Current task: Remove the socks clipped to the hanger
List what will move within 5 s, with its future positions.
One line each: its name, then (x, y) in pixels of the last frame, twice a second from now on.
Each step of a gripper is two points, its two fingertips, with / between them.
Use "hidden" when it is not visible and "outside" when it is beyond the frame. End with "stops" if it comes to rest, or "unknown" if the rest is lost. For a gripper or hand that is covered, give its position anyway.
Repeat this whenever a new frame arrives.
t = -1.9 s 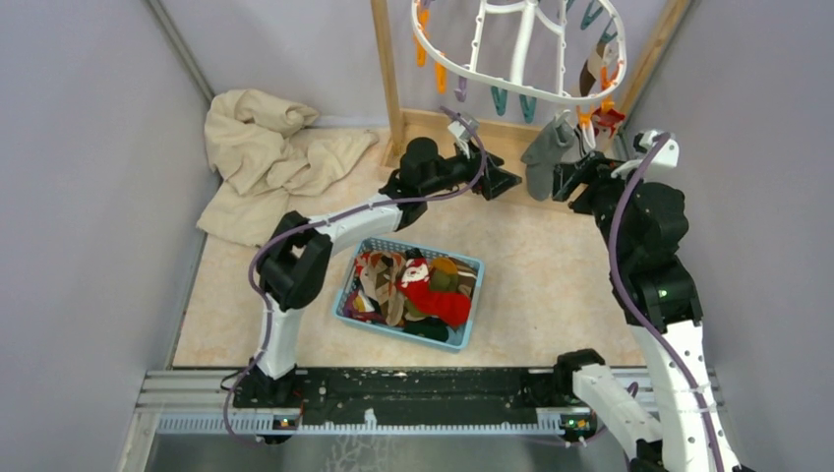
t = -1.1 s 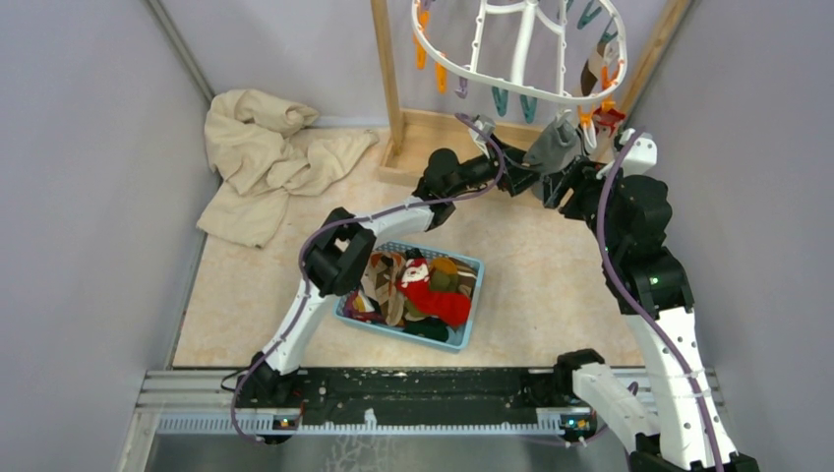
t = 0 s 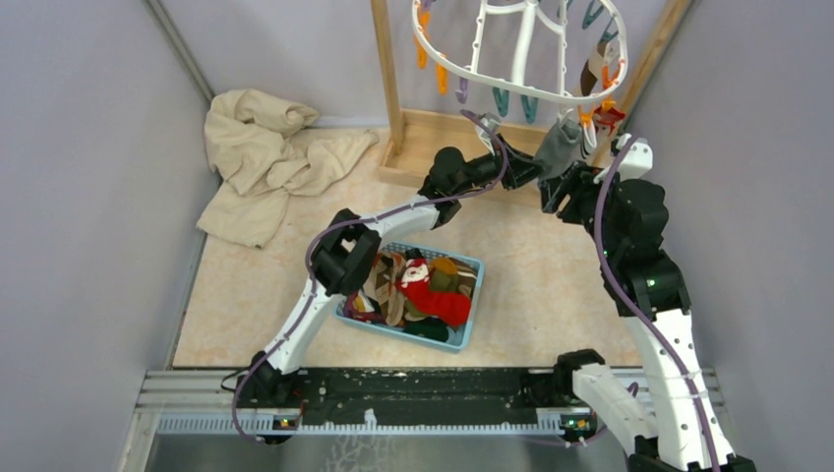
grey sock: (558, 149) (544, 159) (505, 155) (492, 162) (485, 167) (485, 171) (485, 171) (486, 168) (485, 169) (455, 209) (438, 226)
white sock with black stripes: (582, 149) (575, 147) (570, 154) (545, 160) (544, 175) (528, 152) (530, 158) (532, 144) (529, 156) (530, 154) (521, 159)
round white clip hanger: (519, 31) (515, 31) (521, 31) (517, 31) (517, 31) (517, 31) (510, 29) (496, 29) stops
red and beige sock: (606, 128) (598, 132) (593, 141) (582, 142) (577, 146) (563, 149) (564, 151) (561, 146) stops
brown patterned sock: (596, 64) (596, 65) (606, 86) (598, 86) (600, 90) (601, 91) (593, 76) (579, 72) (580, 70) (579, 70) (577, 83)
robot's left gripper: (546, 164)/(549, 168) (534, 175)/(534, 175) (500, 162)/(500, 162) (485, 174)/(485, 174) (478, 173)/(478, 173) (478, 175)/(478, 175) (477, 176)/(477, 176) (478, 176)/(478, 176) (478, 176)/(478, 176) (461, 195)/(461, 195) (434, 202)/(434, 202)
robot's right gripper: (543, 179)/(568, 183) (537, 181)/(562, 184) (530, 176)/(554, 178) (529, 164)/(547, 166) (512, 146)/(523, 140) (513, 126)/(522, 119) (519, 114)/(524, 107) (521, 106)/(524, 101) (521, 103)/(523, 99) (521, 102)/(522, 99) (514, 118)/(517, 115)

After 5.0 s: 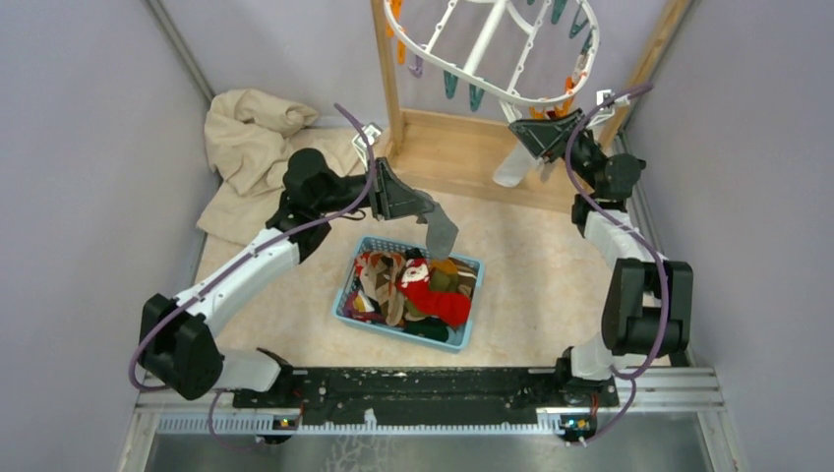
grey sock: (437, 227) (424, 253) (419, 265) (435, 273) (439, 284) (447, 294) stops
white sock with black stripes: (520, 159) (537, 172) (521, 157) (544, 158) (538, 155) (545, 158) (547, 157) (538, 156) stops
red and beige sock: (556, 147) (568, 140) (564, 135) (574, 135) stops
robot's left gripper: (433, 205)/(433, 205) (422, 234)/(423, 234) (427, 275)/(430, 275) (434, 302)/(447, 306) (414, 288)/(432, 298) (401, 270)/(425, 280) (417, 217)/(440, 232) (422, 218)/(447, 230) (417, 221)/(443, 234) stops
robot's right gripper: (511, 124)/(515, 121) (502, 168)/(514, 166) (474, 207)/(487, 204) (442, 255)/(461, 248) (427, 271)/(438, 266) (436, 303)/(444, 299) (429, 260)/(454, 247) (547, 174)/(579, 179) (560, 155)/(584, 161) (560, 135)/(574, 138) (562, 137)/(563, 137)

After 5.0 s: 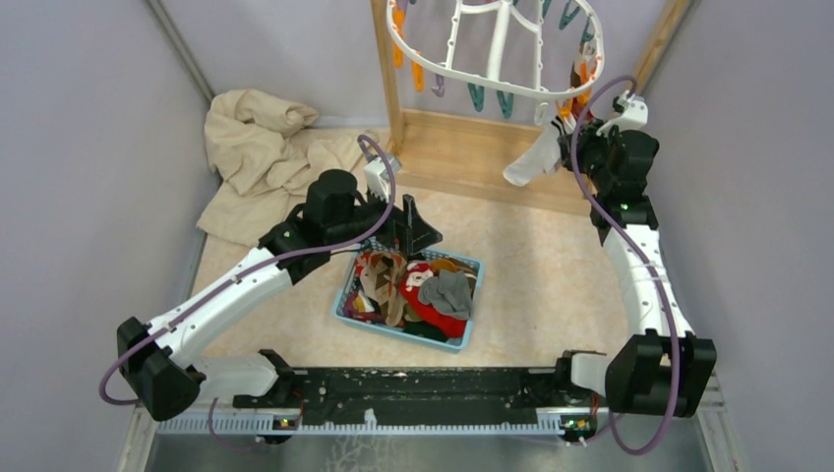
white sock with black stripes: (538, 155) (537, 162) (523, 177) (503, 179) (482, 179) (477, 179) (477, 179) (474, 183) (471, 188) stops
red and beige sock: (575, 130) (574, 133) (564, 138) (550, 142) (535, 145) (530, 146) (527, 146) (528, 146) (530, 147) (528, 153) (526, 157)
brown patterned sock: (580, 77) (577, 80) (586, 88) (586, 100) (584, 112) (582, 116) (580, 118) (581, 115) (582, 111) (584, 107) (586, 104)
robot's left gripper: (416, 223)/(441, 236) (416, 225)/(440, 238) (419, 226)/(443, 239) (430, 220)/(453, 234) (445, 205)/(467, 224) (461, 206)/(485, 225) (472, 195)/(487, 205) (475, 198)/(479, 200) (468, 198)/(470, 200) (464, 199)/(466, 201) (455, 200)/(457, 202)
robot's right gripper: (562, 137)/(563, 137) (558, 145)/(558, 146) (535, 157)/(536, 157) (499, 163)/(499, 163) (482, 162)/(482, 162) (474, 164)/(474, 164) (472, 164)/(473, 164) (472, 165)/(473, 165) (468, 166)/(484, 165) (475, 140)/(496, 140) (475, 137)/(497, 137)

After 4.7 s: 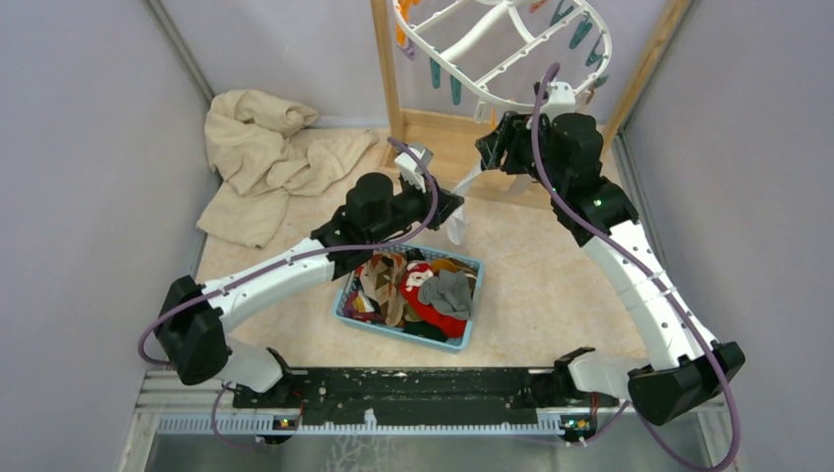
white sock with black stripes: (467, 190) (467, 192) (481, 187) (500, 181) (500, 177) (500, 171) (496, 170) (495, 175) (497, 183) (499, 175) (502, 168)
robot's left gripper: (461, 198)/(463, 199) (453, 199)/(456, 201) (435, 202)/(438, 204) (430, 198)/(458, 212) (434, 197)/(463, 212) (441, 196)/(469, 211) (461, 187)/(487, 204) (491, 181)/(499, 187) (493, 186)/(498, 190) (485, 182)/(502, 195) (478, 182)/(502, 199)
robot's right gripper: (478, 141)/(500, 140) (480, 137)/(503, 136) (483, 137)/(511, 137) (496, 144)/(526, 143) (482, 156)/(505, 156) (493, 156)/(493, 156) (486, 160)/(487, 159) (481, 165)/(481, 165) (493, 159)/(506, 159) (496, 154)/(514, 154) (502, 151)/(528, 152)

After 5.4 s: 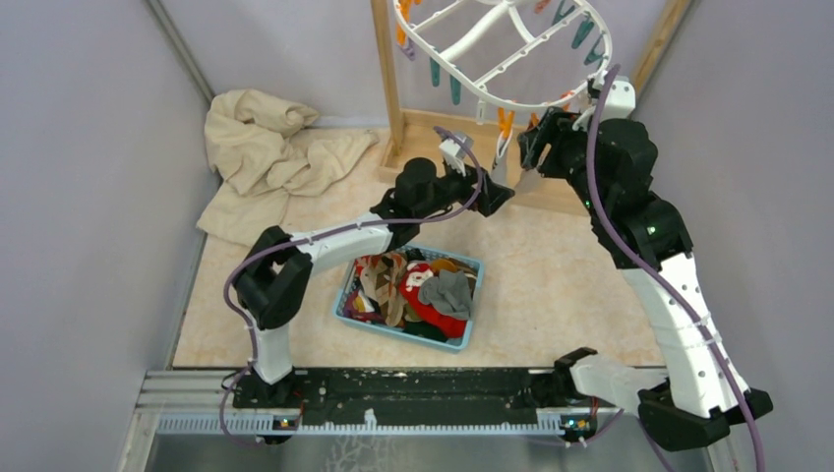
white sock with black stripes: (499, 169) (505, 167) (499, 176) (496, 176) (494, 180) (496, 212) (498, 241) (498, 241) (499, 239) (502, 236) (501, 227)
red and beige sock: (530, 156) (534, 156) (534, 154) (535, 151) (538, 148) (545, 145) (547, 143) (553, 141) (557, 140) (560, 140) (567, 138)
brown patterned sock: (588, 104) (588, 104) (588, 104) (583, 110) (581, 112) (585, 100) (584, 97) (582, 98) (580, 96) (577, 92) (576, 87)
robot's left gripper: (489, 176)/(513, 192) (509, 167)/(513, 168) (501, 173)/(504, 175) (502, 174)/(505, 175) (502, 173)/(505, 175) (496, 169)/(500, 171) (484, 170)/(488, 172) (472, 189)/(488, 195) (452, 175)/(475, 184) (442, 177)/(466, 184) (436, 172)/(459, 179)
robot's right gripper: (521, 134)/(550, 137) (502, 128)/(528, 130) (498, 131)/(516, 131) (486, 115)/(508, 114) (490, 114)/(504, 114) (507, 117)/(517, 117) (498, 136)/(522, 135) (506, 188)/(532, 191) (495, 245)/(521, 249) (490, 261)/(510, 264) (502, 247)/(503, 247)

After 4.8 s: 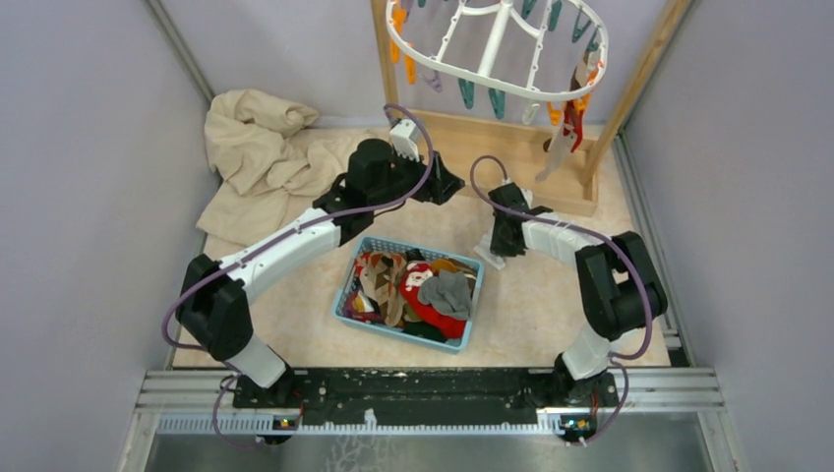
white sock with black stripes: (503, 233) (497, 214) (421, 250) (416, 281) stops
red and beige sock: (563, 141) (575, 132) (577, 134) (573, 134) (579, 133) (574, 133) (574, 132) (576, 129) (560, 134) (537, 153) (521, 149)
brown patterned sock: (575, 89) (577, 83) (572, 90) (569, 90) (574, 86) (573, 86) (573, 87) (575, 85) (579, 83) (580, 94) (596, 115)
robot's left gripper: (439, 174)/(462, 181) (430, 169)/(454, 176) (398, 153)/(424, 160) (390, 163)/(417, 169) (391, 165)/(418, 170) (398, 171)/(424, 176) (407, 171)/(431, 177) (424, 178)/(446, 185) (459, 185)/(484, 201) (486, 180)/(510, 202) (498, 184)/(525, 208)
robot's right gripper: (501, 253)/(501, 253) (502, 200)/(502, 200) (432, 230)/(432, 230) (422, 271)/(446, 259) (497, 160)/(531, 159) (592, 134)/(621, 146) (572, 134)/(599, 143) (582, 133)/(584, 134) (561, 134)/(562, 134) (523, 162)/(523, 162) (506, 173)/(506, 173)

